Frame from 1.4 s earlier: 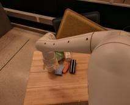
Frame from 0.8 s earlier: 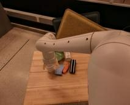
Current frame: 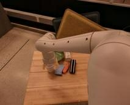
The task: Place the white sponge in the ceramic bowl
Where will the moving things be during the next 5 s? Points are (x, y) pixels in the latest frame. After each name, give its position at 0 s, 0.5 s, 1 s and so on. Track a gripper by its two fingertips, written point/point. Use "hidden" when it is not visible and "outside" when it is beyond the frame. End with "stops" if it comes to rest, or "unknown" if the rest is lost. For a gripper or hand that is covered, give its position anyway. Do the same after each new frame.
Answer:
robot's right gripper: (46, 68)/(59, 67) (44, 58)/(56, 56) (47, 52)/(58, 51) (57, 56)/(69, 54) (62, 57)/(74, 56) (57, 57)/(68, 57) (58, 57)/(68, 58) (61, 62)/(71, 62) (58, 65)/(68, 65) (55, 64)/(65, 64) (54, 65)/(63, 65)

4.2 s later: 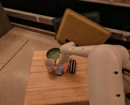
blue-grey sponge: (59, 70) (59, 70) (59, 70) (59, 70) (61, 70) (62, 67) (63, 64) (64, 55) (57, 54) (52, 55) (52, 55)
robot's right gripper: (57, 65)/(66, 65) (55, 64)/(64, 64) (54, 65)/(63, 65) (54, 67)/(63, 66) (55, 68)/(62, 68) (60, 66)/(61, 66) (61, 59)/(62, 59) (62, 51)/(63, 51) (55, 50)/(55, 50) (48, 51)/(52, 51) (46, 51)/(54, 50)

